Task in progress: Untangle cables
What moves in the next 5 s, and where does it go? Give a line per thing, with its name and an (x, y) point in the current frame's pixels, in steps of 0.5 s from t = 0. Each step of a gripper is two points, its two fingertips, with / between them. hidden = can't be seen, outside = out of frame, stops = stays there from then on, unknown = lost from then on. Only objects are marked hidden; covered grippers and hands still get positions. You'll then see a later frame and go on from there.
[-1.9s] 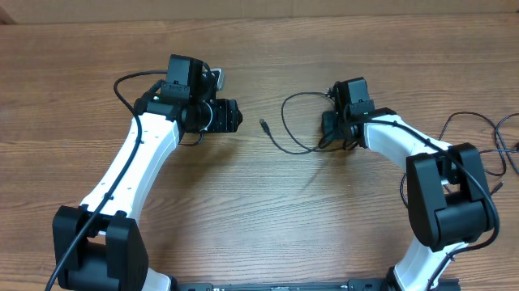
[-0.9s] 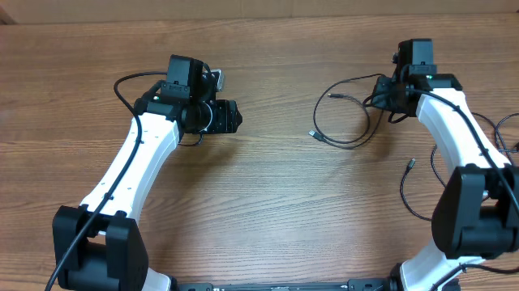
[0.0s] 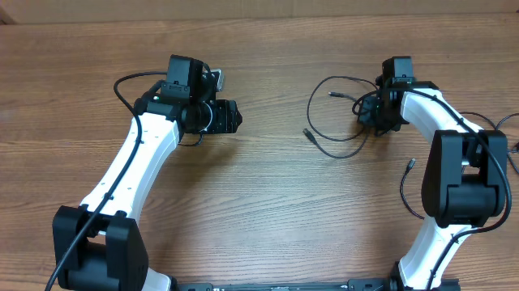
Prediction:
black USB cable: (341, 118) (355, 112) (416, 118) (454, 133) (454, 140) stops
robot's left gripper: (219, 121)/(241, 120) (219, 121)/(241, 120) (219, 121)/(241, 120) (219, 120)/(242, 118) (188, 118)/(227, 114) (154, 162)/(195, 152) (146, 174)/(189, 163) (131, 177)/(176, 166) (126, 193)/(172, 181) stops
robot's right gripper: (366, 121)/(366, 121) (370, 131)/(370, 131) (482, 92)/(482, 92) (516, 104)/outside (429, 77)/(461, 98) (357, 105)/(397, 108) (367, 114)/(409, 121) (384, 138)/(431, 141) (390, 148)/(439, 149) (391, 150)/(440, 152) (397, 157)/(448, 153)

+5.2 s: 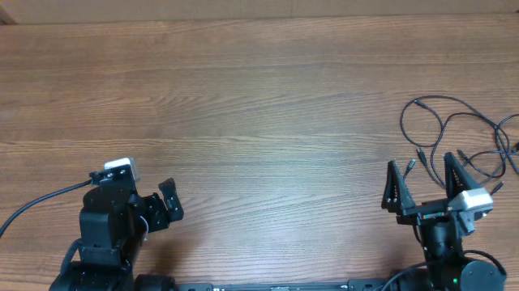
robot's left gripper: (126, 193)/(172, 182) (126, 193)/(172, 182) (126, 193)/(172, 182) (126, 193)/(172, 182) (126, 193)/(172, 182) (125, 190)/(169, 179) (117, 164)/(162, 158) (132, 168)/(177, 166) (139, 171)/(182, 171) stops
robot's right gripper: (393, 161)/(445, 153) (379, 158)/(425, 150) (366, 166)/(408, 159) stops

